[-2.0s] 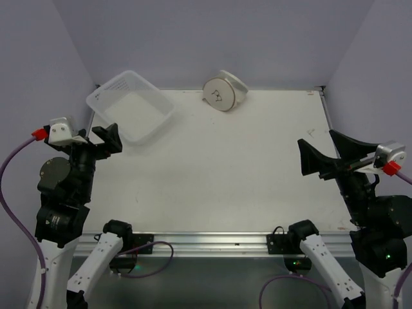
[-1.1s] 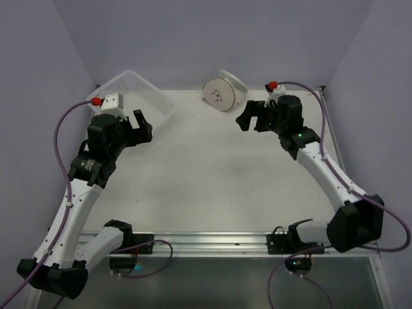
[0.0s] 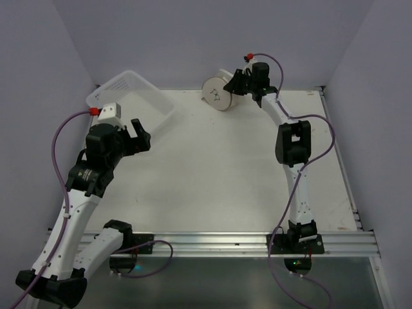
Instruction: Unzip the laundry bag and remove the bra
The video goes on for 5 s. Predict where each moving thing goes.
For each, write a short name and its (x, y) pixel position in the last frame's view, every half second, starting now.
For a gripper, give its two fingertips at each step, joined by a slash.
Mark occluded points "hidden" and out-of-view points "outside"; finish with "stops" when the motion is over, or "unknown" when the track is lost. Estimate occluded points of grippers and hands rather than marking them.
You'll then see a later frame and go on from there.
round white mesh laundry bag: (223, 90) (218, 121) (200, 164) (206, 165) (206, 165) (206, 167) (204, 175) (205, 171) (205, 173) (206, 172) (203, 169)
robot's left gripper: (125, 140)/(149, 135) (128, 142)/(151, 137) (149, 147)/(169, 146) (166, 149)/(183, 150) (185, 139)/(196, 141) (197, 148)/(199, 148) (190, 162)/(190, 162) (189, 164)/(190, 163) (177, 160)/(194, 153) (190, 167)/(194, 167) (190, 163)/(190, 163)
robot's right gripper: (223, 87)/(226, 87) (215, 116)/(215, 116) (212, 153)/(212, 154) (216, 152)/(229, 156) (232, 152)/(247, 151) (235, 162)/(251, 162) (217, 174)/(233, 172) (198, 182)/(215, 180) (200, 181)/(217, 179) (202, 185)/(219, 182) (196, 189)/(212, 187)

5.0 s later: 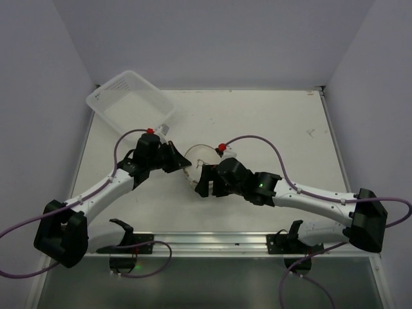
round white mesh laundry bag: (203, 169) (203, 167) (202, 167) (202, 167) (206, 164) (215, 157) (216, 156) (214, 157) (217, 155) (222, 156) (223, 164)
robot's left gripper: (191, 164)/(191, 164) (190, 163)/(190, 163) (190, 162)/(190, 162) (190, 162)/(190, 162) (187, 163)/(187, 163) (201, 146)/(203, 146) (187, 149)/(202, 141) (197, 160)/(199, 159) (198, 159)/(198, 159) (206, 135)/(216, 133) (193, 160)/(206, 155)
robot's right gripper: (197, 189)/(214, 187) (195, 186)/(203, 186) (194, 184)/(199, 184) (197, 183)/(197, 183) (220, 182)/(220, 182) (227, 178)/(227, 178) (206, 171)/(206, 171) (204, 174)/(204, 174) (236, 170)/(236, 170) (212, 174)/(212, 174) (203, 170)/(203, 170)

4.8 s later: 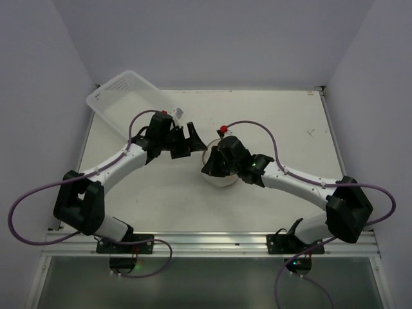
round white mesh laundry bag: (222, 164) (226, 165) (229, 165) (230, 164) (229, 162) (227, 159) (223, 160) (220, 160) (220, 158) (216, 155) (210, 159)
robot's left gripper: (191, 154)/(207, 148) (203, 162)/(205, 162) (203, 164)/(205, 163) (211, 167)/(219, 164) (215, 167)/(215, 167) (212, 150)/(212, 150) (200, 150)/(215, 145) (199, 160)/(209, 155) (205, 161)/(205, 161) (200, 164)/(200, 164) (183, 165)/(195, 163)
robot's right gripper: (203, 170)/(203, 170) (207, 176)/(207, 176) (223, 185)/(223, 185) (217, 182)/(217, 182) (222, 181)/(222, 181) (241, 177)/(241, 177) (207, 164)/(207, 164) (201, 171)/(201, 171) (206, 171)/(206, 171) (237, 169)/(237, 169) (234, 162)/(246, 164)

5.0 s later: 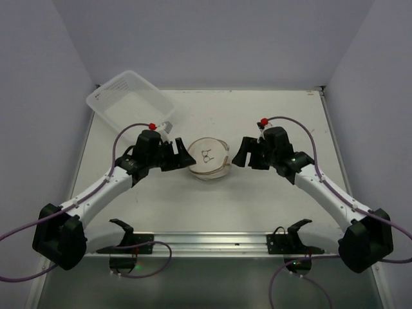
round white mesh laundry bag: (209, 159) (209, 159) (209, 159) (210, 157) (213, 158) (224, 167) (228, 169) stops
robot's left gripper: (181, 165)/(195, 162) (178, 150)/(194, 148) (188, 154)/(191, 154) (191, 146)/(191, 146) (218, 136)/(220, 136) (249, 166)/(265, 174) (222, 148)/(241, 154) (209, 157)/(227, 162) (206, 161)/(224, 166) (202, 158)/(221, 161) (203, 162)/(221, 166)
robot's right gripper: (233, 161)/(248, 163) (244, 162)/(262, 163) (245, 166)/(263, 168) (245, 166)/(262, 167) (254, 161)/(272, 164) (281, 159)/(297, 165) (272, 160)/(289, 168) (250, 166)/(267, 173) (239, 167)/(254, 174) (224, 165)/(241, 172) (234, 172)/(234, 172)

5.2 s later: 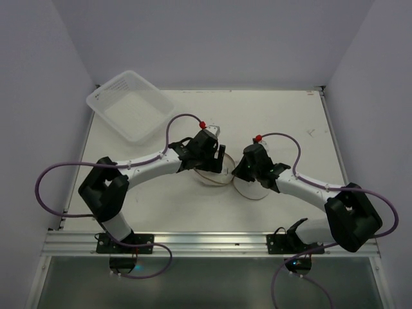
round white mesh laundry bag: (230, 173) (230, 174) (230, 174) (228, 168) (233, 169) (233, 170) (233, 170) (234, 168) (234, 168) (237, 171) (241, 174)
white bra: (214, 167) (216, 167) (218, 164) (219, 157) (224, 161) (222, 161) (221, 161) (220, 159) (220, 160) (223, 161) (222, 146)
robot's left gripper: (203, 164)/(221, 168) (209, 165)/(219, 167) (218, 162)/(218, 162) (218, 150)/(218, 150) (228, 166)/(228, 166) (222, 151)/(222, 151) (220, 160)/(221, 160) (199, 153)/(216, 153) (217, 145)/(237, 148) (220, 155)/(220, 155) (225, 148)/(225, 148)
robot's right gripper: (233, 172)/(233, 172) (230, 173)/(230, 173) (232, 172)/(232, 172) (234, 171)/(234, 171) (234, 172)/(234, 172) (234, 177)/(234, 177) (229, 172)/(241, 175) (233, 164)/(250, 168) (240, 166)/(257, 172) (242, 174)/(259, 181) (238, 176)/(255, 183)

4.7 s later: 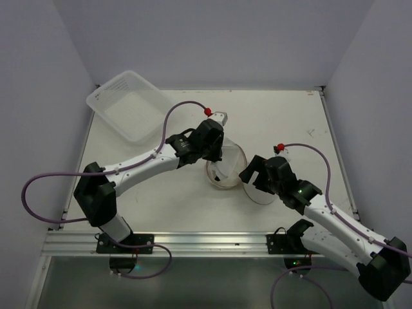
round white mesh laundry bag: (239, 173) (243, 175) (245, 176) (245, 176) (245, 176) (245, 176) (245, 176) (245, 176) (245, 176) (246, 178) (247, 179)
white bra: (226, 160) (220, 138) (205, 103) (146, 75) (121, 86) (128, 106) (132, 109) (130, 109) stops
black bra: (223, 171) (227, 170) (230, 170) stops
robot's left gripper: (221, 154)/(221, 154) (218, 140)/(219, 140) (192, 97)/(192, 97) (127, 68)/(127, 68) (108, 89)/(108, 89) (114, 109)/(114, 109) (117, 111)/(123, 99) (101, 99)/(114, 83) (147, 112)/(166, 104) (222, 150)/(239, 153) (235, 159)/(250, 163)
robot's right gripper: (241, 174)/(258, 181) (238, 177)/(254, 184) (239, 170)/(257, 175) (238, 173)/(255, 175) (235, 174)/(252, 176) (234, 175)/(251, 177) (235, 174)/(252, 177) (238, 173)/(256, 176) (246, 168)/(263, 175) (248, 170)/(255, 173) (253, 174)/(253, 174)

